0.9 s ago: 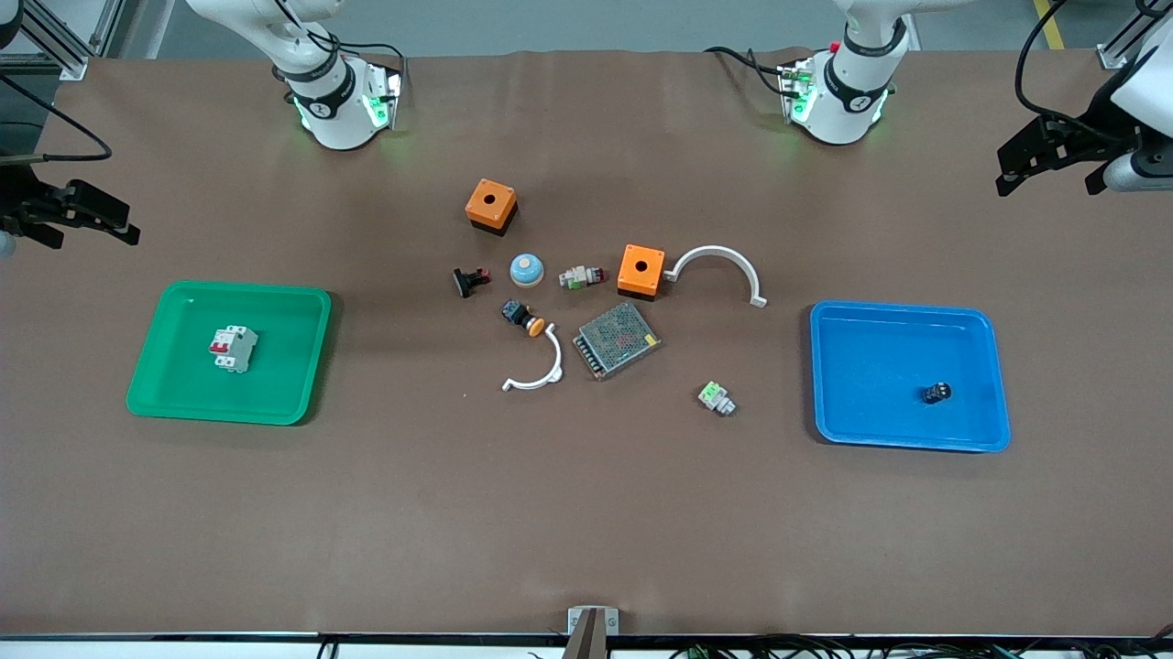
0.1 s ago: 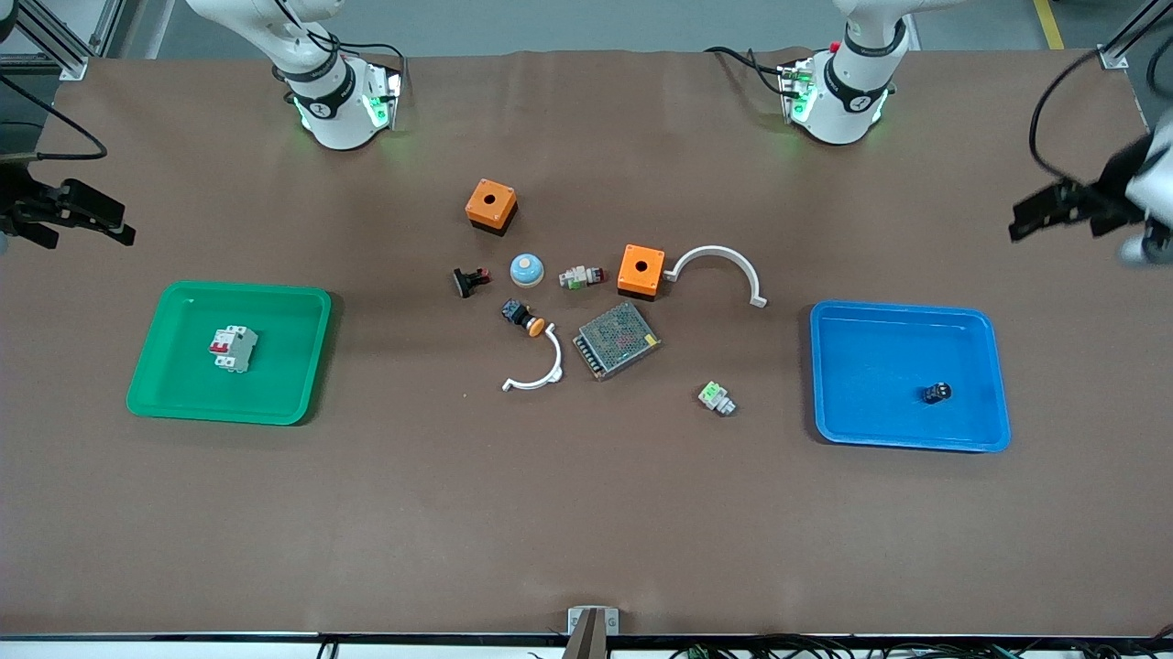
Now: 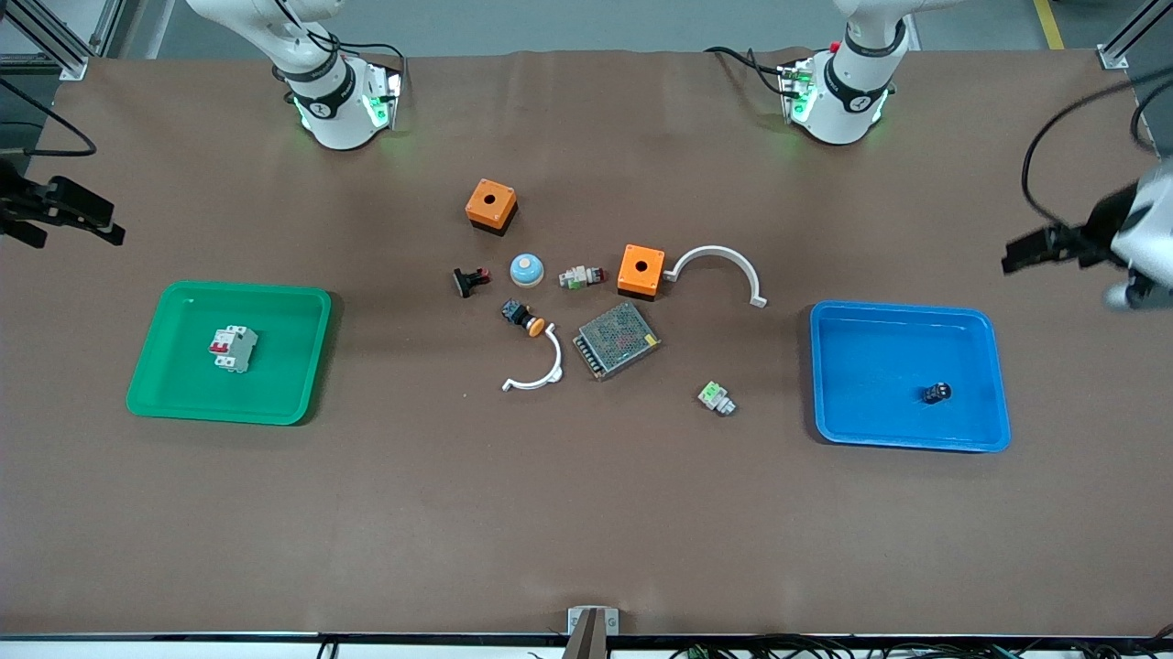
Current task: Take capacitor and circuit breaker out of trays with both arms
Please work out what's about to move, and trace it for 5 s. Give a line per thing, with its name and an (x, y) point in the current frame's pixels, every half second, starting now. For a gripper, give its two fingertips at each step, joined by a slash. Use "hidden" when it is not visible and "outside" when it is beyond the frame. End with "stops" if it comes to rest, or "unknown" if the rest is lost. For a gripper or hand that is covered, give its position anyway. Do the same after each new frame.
white circuit breaker with red switches: (233, 348) (233, 348) (233, 348) (233, 348) (233, 348) (237, 349) (295, 350) (393, 352) (459, 353) (478, 353) (480, 353)
small black capacitor: (937, 392) (937, 392) (937, 392) (937, 392) (937, 392) (940, 391) (907, 372) (822, 344) (729, 332) stops
robot's left gripper: (1007, 269)/(1076, 263) (987, 339)/(1042, 330) (959, 371)/(1008, 362) (938, 392)/(979, 384) (928, 393)/(959, 387) (934, 395)/(950, 392) (921, 374)/(939, 371) (807, 345)/(823, 339) (717, 330)/(731, 322) (711, 333)/(729, 322) (714, 368)/(756, 342)
robot's right gripper: (48, 241)/(120, 238) (58, 290)/(125, 291) (107, 364)/(163, 370) (196, 361)/(241, 367) (212, 353)/(251, 357) (219, 351)/(237, 352) (278, 361)/(298, 364) (397, 352)/(417, 355) (456, 353)/(475, 357) (471, 356)/(490, 360) (448, 367)/(494, 377)

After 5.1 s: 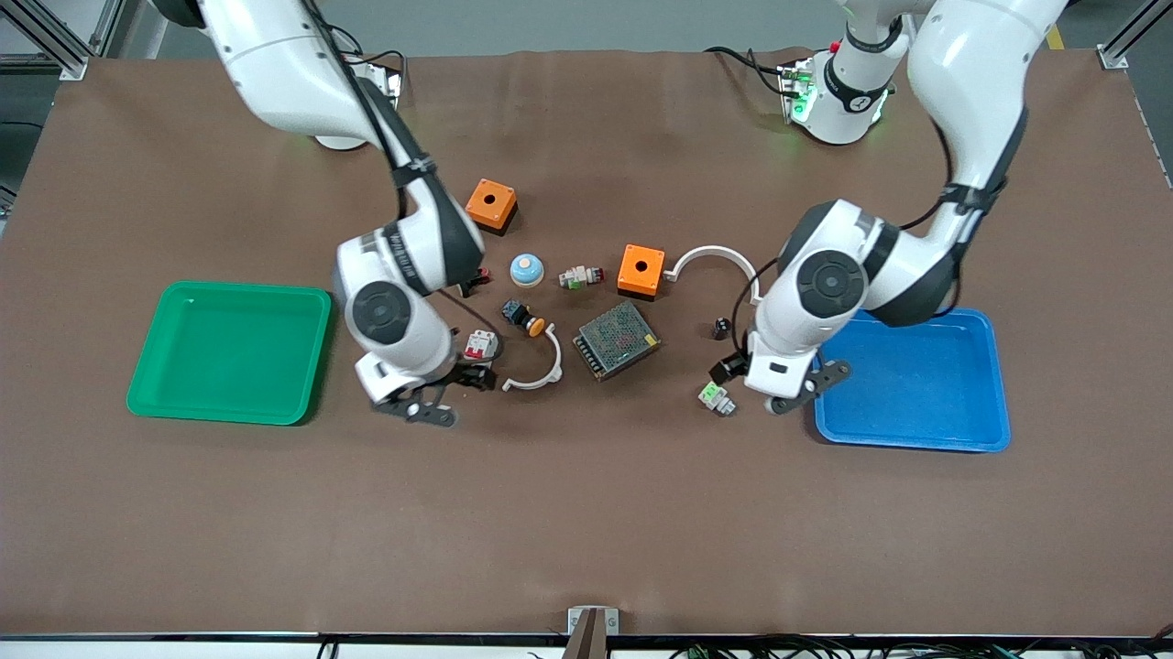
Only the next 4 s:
robot's left gripper: (726, 376)/(770, 351) (825, 392)/(886, 375) (962, 342)/(1041, 329) (1011, 239)/(1092, 232) (1003, 192)/(1083, 189) (991, 192)/(1071, 189) stops
robot's right gripper: (433, 374)/(482, 384) (297, 390)/(353, 393) (151, 355)/(213, 355) (88, 350)/(154, 353) (80, 335)/(145, 339) (66, 304)/(132, 308) (68, 274)/(133, 277) (51, 254)/(120, 256) (52, 250)/(122, 250)

